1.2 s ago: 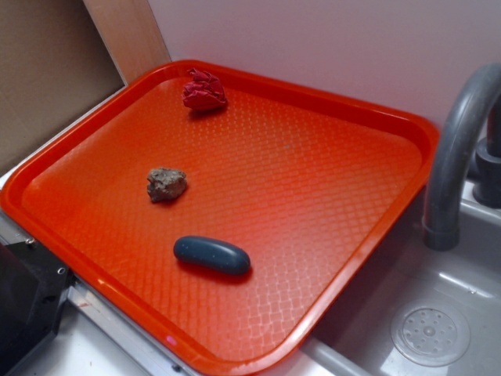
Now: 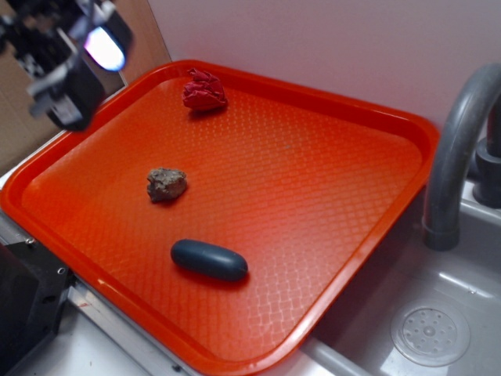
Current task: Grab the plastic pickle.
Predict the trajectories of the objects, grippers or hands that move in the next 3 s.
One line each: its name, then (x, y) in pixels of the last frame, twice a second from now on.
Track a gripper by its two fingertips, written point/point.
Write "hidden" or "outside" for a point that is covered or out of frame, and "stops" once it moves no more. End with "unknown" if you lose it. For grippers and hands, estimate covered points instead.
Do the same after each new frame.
dark green plastic pickle: (209, 260) (209, 261) (208, 261) (209, 262) (211, 262) (173, 199) (123, 74)
robot's right gripper: (126, 62)/(105, 103) (215, 155)/(172, 201) (237, 229)/(192, 278) (256, 246)/(218, 296) (242, 254)/(217, 289) (214, 195)/(200, 230) (158, 44)/(167, 69)

